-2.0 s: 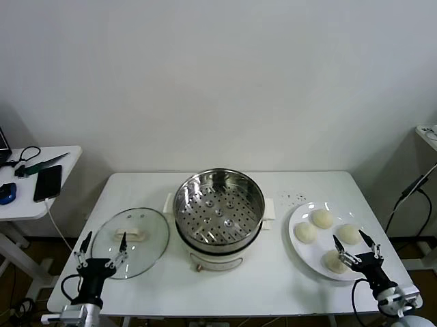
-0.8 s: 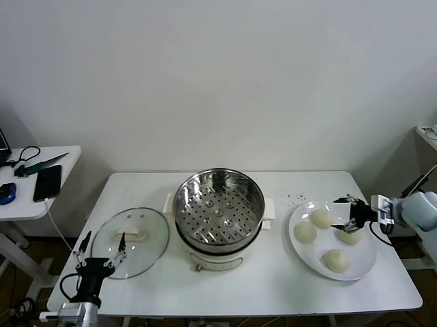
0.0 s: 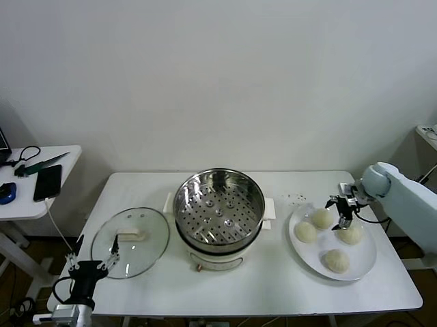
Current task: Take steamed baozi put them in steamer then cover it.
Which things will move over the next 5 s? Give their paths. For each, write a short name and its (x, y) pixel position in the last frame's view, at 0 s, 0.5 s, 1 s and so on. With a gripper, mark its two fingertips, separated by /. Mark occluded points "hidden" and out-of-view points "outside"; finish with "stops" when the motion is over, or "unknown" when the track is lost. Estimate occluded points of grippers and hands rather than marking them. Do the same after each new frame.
white baozi: (322, 218) (322, 218) (322, 218) (318, 204) (300, 167) (252, 158) (222, 178) (219, 191) (219, 195) stops
robot's left gripper: (83, 237)/(116, 238) (84, 237)/(117, 237) (84, 239)/(117, 239) (83, 238)/(117, 239) (81, 239)/(115, 238) (80, 241)/(114, 240) (78, 239)/(112, 238) (75, 241)/(109, 240) (75, 243)/(109, 241) (77, 242)/(111, 241) (79, 242)/(113, 242)
robot's right gripper: (324, 208)/(329, 230) (319, 208)/(326, 229) (319, 211)/(324, 228) (314, 196)/(321, 213) (284, 154)/(299, 169) (233, 158)/(254, 164) (209, 182)/(230, 182) (208, 195)/(229, 194) (208, 194)/(233, 194) (229, 172)/(255, 180) (284, 181)/(298, 204)

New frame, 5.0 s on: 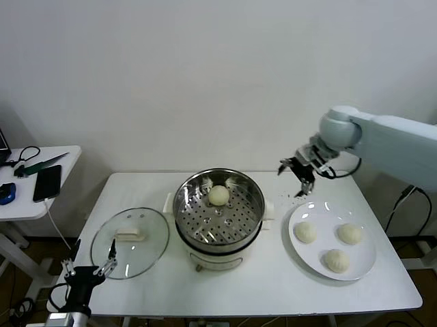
white baozi: (305, 232) (305, 232) (305, 232) (305, 232) (306, 226) (303, 202) (277, 180) (235, 188) (201, 198) (199, 211) (199, 213)
robot's left gripper: (79, 242)/(113, 242) (78, 244)/(112, 244) (77, 248)/(112, 247) (77, 249)/(111, 248) (76, 251)/(110, 250) (79, 249)/(113, 249) (86, 246)/(120, 247) (89, 245)/(123, 246) stops
robot's right gripper: (287, 183)/(300, 207) (309, 210)/(316, 233) (307, 220)/(312, 243) (299, 224)/(304, 244) (301, 222)/(305, 239) (299, 192)/(303, 209) (262, 159)/(266, 177) (213, 170)/(217, 187) (194, 196)/(199, 214) (193, 205)/(199, 226) (198, 197)/(204, 220)

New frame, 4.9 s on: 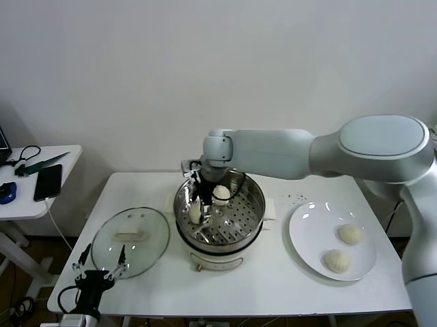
white baozi: (336, 261) (336, 261) (336, 261) (336, 261) (336, 261) (335, 259) (334, 253) (324, 245) (284, 228) (244, 210) (222, 220)
robot's right gripper: (194, 200)/(201, 223) (232, 180)/(241, 204) (291, 196)/(301, 221) (323, 228)/(334, 254) (334, 249)/(347, 276) (330, 247)/(342, 273) (329, 250)/(339, 271) (321, 228)/(334, 246) (278, 176)/(298, 187) (225, 193)/(247, 197) (208, 224)/(231, 223)

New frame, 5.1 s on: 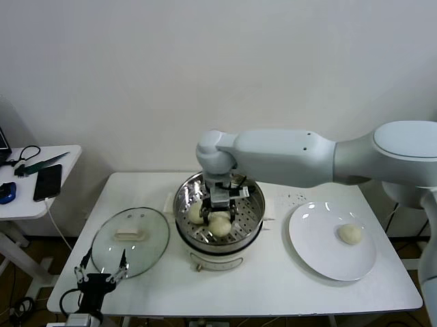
white baozi: (350, 234) (350, 234) (350, 234) (350, 234) (350, 234) (350, 234) (350, 234) (350, 234) (347, 229) (316, 199) (277, 179)
robot's left gripper: (91, 250)/(124, 252) (91, 251)/(124, 252) (89, 250)/(122, 251) (90, 248)/(123, 250) (88, 249)/(121, 250) (89, 246)/(123, 247) (89, 248)/(123, 249) (89, 249)/(123, 251) (90, 250)/(123, 251) (96, 248)/(128, 250) (105, 242)/(137, 245)
robot's right gripper: (208, 228)/(231, 227) (204, 234)/(232, 232) (213, 207)/(242, 210) (257, 171)/(275, 192) (315, 191)/(324, 214) (341, 219)/(349, 243) (348, 223)/(356, 246) (344, 224)/(351, 245) (344, 224)/(351, 243) (319, 193)/(324, 211) (270, 168)/(274, 186)

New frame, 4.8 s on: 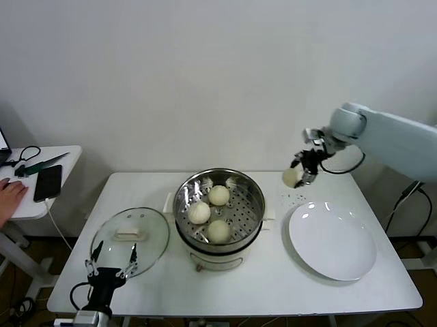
white baozi: (293, 177) (252, 181) (237, 199) (238, 208) stops
robot's left gripper: (101, 244)/(134, 246) (104, 241)/(136, 244) (102, 241)/(134, 244) (102, 240)/(134, 242) (104, 239)/(135, 242) (103, 237)/(135, 240) (95, 235)/(128, 238) (91, 229)/(124, 236) (104, 227)/(124, 244) (123, 226)/(129, 243) (126, 221)/(129, 237)
robot's right gripper: (289, 171)/(294, 190) (248, 172)/(253, 191) (232, 192)/(238, 211) (235, 201)/(243, 221) (236, 197)/(245, 219) (235, 175)/(240, 199) (235, 150)/(226, 175) (271, 149)/(253, 166) (309, 176)/(287, 187) (336, 203)/(313, 210) (338, 214)/(314, 220)

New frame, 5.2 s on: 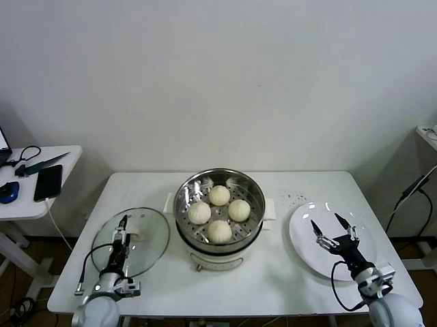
glass lid with white handle: (130, 243) (129, 243) (127, 242) (117, 239) (103, 230) (128, 220) (164, 210) (200, 200) (213, 201) (219, 206) (219, 206)
robot's left gripper: (126, 218)/(128, 234) (126, 212)/(129, 226) (129, 217)/(130, 223) (120, 216)/(121, 218) (101, 209)/(102, 210) (108, 186)/(109, 188) (149, 173)/(149, 175) (194, 169)/(195, 171) (221, 175)/(221, 177) (220, 179)/(220, 181) (219, 180)/(219, 182)
robot's right gripper: (336, 214)/(312, 220) (332, 215)/(308, 222) (330, 216)/(306, 223) (331, 214)/(307, 221) (334, 211)/(310, 218) (334, 207)/(310, 215) (331, 204)/(307, 212) (333, 206)/(309, 214) (336, 206)/(312, 214) stops

